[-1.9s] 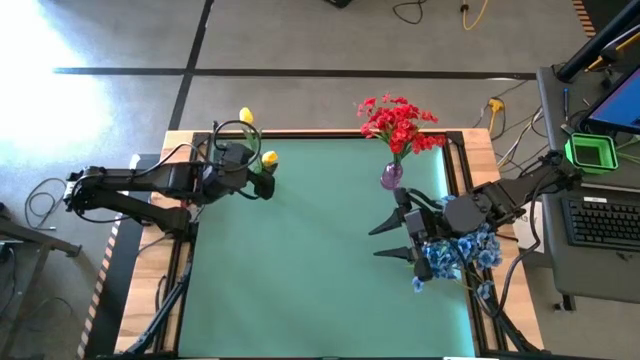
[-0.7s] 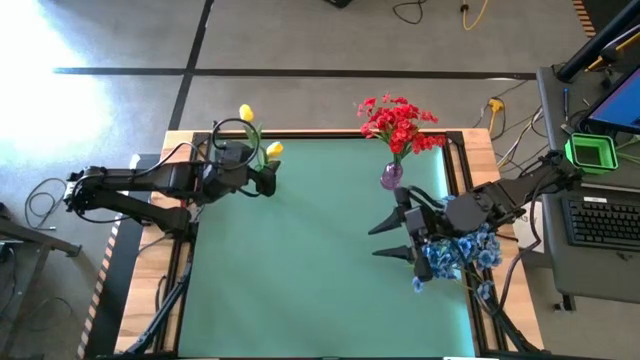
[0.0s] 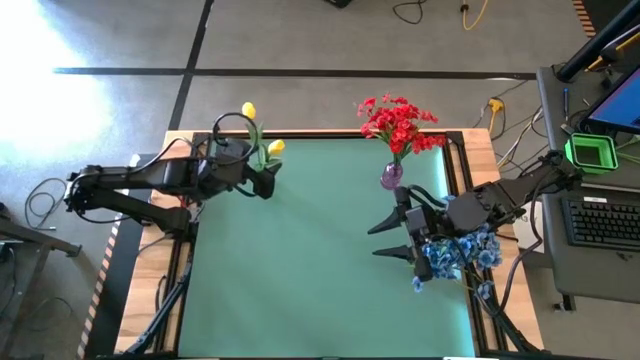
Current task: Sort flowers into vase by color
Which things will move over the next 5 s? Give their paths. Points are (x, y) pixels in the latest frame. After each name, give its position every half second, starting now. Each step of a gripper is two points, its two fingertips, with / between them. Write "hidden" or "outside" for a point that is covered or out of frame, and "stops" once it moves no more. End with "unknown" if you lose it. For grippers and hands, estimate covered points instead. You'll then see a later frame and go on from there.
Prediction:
yellow tulip: (255, 152) (250, 151) (243, 150) (252, 170) (296, 213) (324, 237) (336, 249) (340, 252) (340, 251) (340, 251) (348, 275)
robot's left gripper: (259, 149)/(280, 165) (257, 142)/(278, 158) (246, 123)/(266, 144) (257, 142)/(253, 173) (309, 215)/(292, 259) (342, 251)/(323, 295) (352, 260)/(332, 305) (353, 261)/(331, 306) (351, 253)/(331, 298) (346, 243)/(324, 290) (315, 228)/(301, 274)
robot's right gripper: (374, 252)/(369, 234) (362, 255)/(359, 238) (363, 254)/(360, 237) (362, 255)/(359, 237) (352, 253)/(350, 235) (341, 257)/(339, 233) (333, 260)/(332, 239) (333, 251)/(333, 251) (335, 259)/(335, 258) (334, 254)/(334, 253) (343, 282)/(343, 282)

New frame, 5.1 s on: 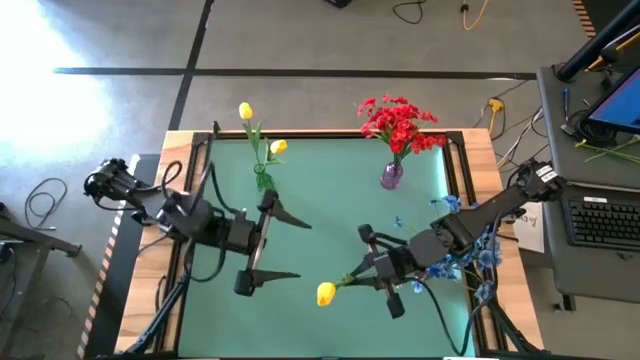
yellow tulip: (350, 280) (344, 262) (329, 253) (327, 252) (326, 252) (323, 250) (323, 244) (298, 198) (258, 153) (247, 140) (245, 140)
robot's left gripper: (312, 229)/(301, 274) (303, 238)/(296, 277) (328, 248)/(325, 285) (336, 234)/(339, 264) (337, 237)/(340, 260) (338, 248)/(339, 249) (336, 241)/(336, 241) (306, 207)/(306, 207) (263, 158)/(263, 158) (252, 144)/(252, 144) (250, 141)/(250, 141)
robot's right gripper: (343, 284)/(343, 283) (336, 265)/(336, 264) (320, 253)/(320, 253) (320, 252)/(320, 252) (320, 252)/(320, 252) (319, 251)/(319, 251) (323, 252)/(322, 240) (340, 242)/(339, 224) stops

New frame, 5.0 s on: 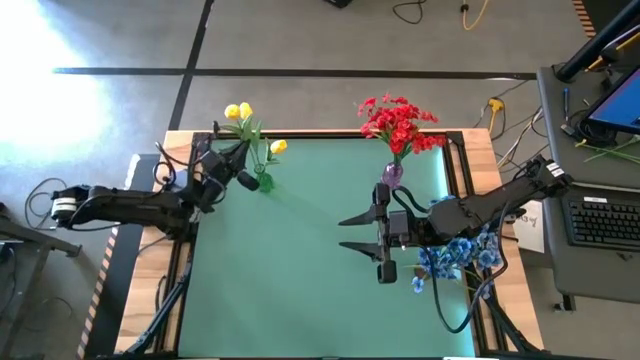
yellow tulip: (245, 140) (252, 139) (251, 138) (256, 151) (262, 157) stops
robot's left gripper: (250, 141)/(250, 141) (256, 140)/(256, 140) (255, 141)/(255, 141) (254, 143)/(261, 147) (249, 152)/(260, 161) (250, 237)/(249, 254) (217, 267)/(216, 277) (221, 252)/(220, 252) (221, 251)/(221, 251) (221, 251)/(221, 251) (224, 246)/(224, 246)
robot's right gripper: (341, 241)/(340, 225) (341, 241)/(340, 225) (341, 241)/(340, 225) (341, 242)/(340, 225) (341, 242)/(340, 226) (415, 286)/(409, 273) (471, 302)/(462, 292) (511, 294)/(501, 289) (548, 302)/(534, 301) (583, 305)/(568, 307) (563, 316)/(550, 318)

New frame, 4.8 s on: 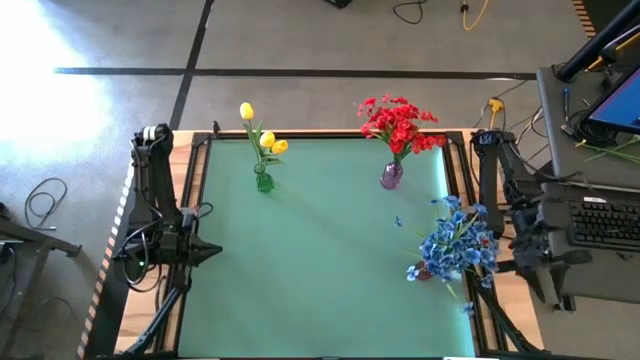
robot's left gripper: (222, 250)/(222, 250) (226, 241)/(226, 241) (237, 217)/(237, 217) (241, 200)/(241, 200) stops
robot's right gripper: (562, 310)/(548, 310) (511, 322)/(502, 320) (494, 319)/(493, 319) (472, 308)/(472, 308) (461, 301)/(461, 301) (490, 311)/(490, 311) (510, 301)/(510, 301) (499, 271)/(498, 270) (473, 187)/(473, 187) (465, 197)/(464, 197) (466, 202)/(466, 202)

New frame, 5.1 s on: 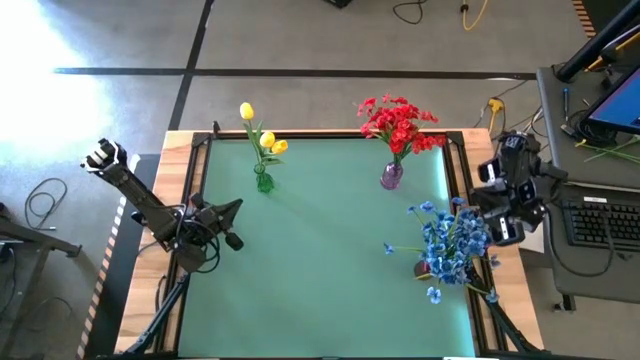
robot's left gripper: (242, 201)/(242, 201) (242, 201)/(242, 201) (242, 201)/(242, 201) (242, 201)/(242, 201) (242, 201)/(242, 201) (242, 201)/(242, 201) (242, 201)/(242, 201) (242, 201)/(242, 201) (244, 202)/(244, 202) (263, 215)/(263, 215) (272, 200)/(272, 200)
robot's right gripper: (464, 206)/(464, 206) (447, 213)/(447, 213) (421, 200)/(421, 200) (430, 180)/(430, 180) (429, 168)/(429, 168) (438, 156)/(438, 156) (451, 151)/(451, 151) (430, 172)/(430, 172) (413, 189)/(413, 189) (407, 189)/(407, 189) (407, 187)/(407, 187)

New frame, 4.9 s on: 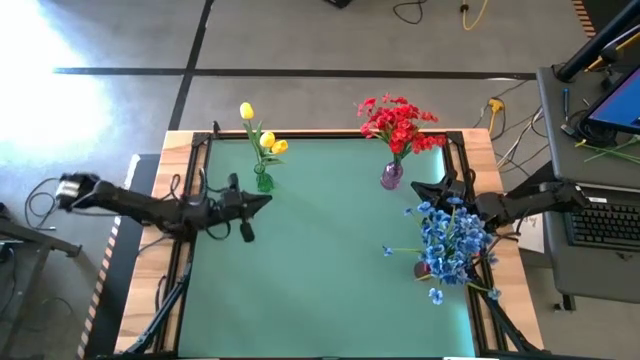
robot's left gripper: (273, 199)/(273, 199) (263, 208)/(263, 208) (254, 209)/(254, 209) (256, 208)/(256, 208) stops
robot's right gripper: (407, 187)/(407, 187) (404, 192)/(404, 192) (405, 187)/(405, 187) (404, 188)/(404, 188) (404, 188)/(404, 188) (407, 184)/(407, 184) (416, 177)/(416, 177) (460, 151)/(460, 151) (447, 156)/(447, 156) stops

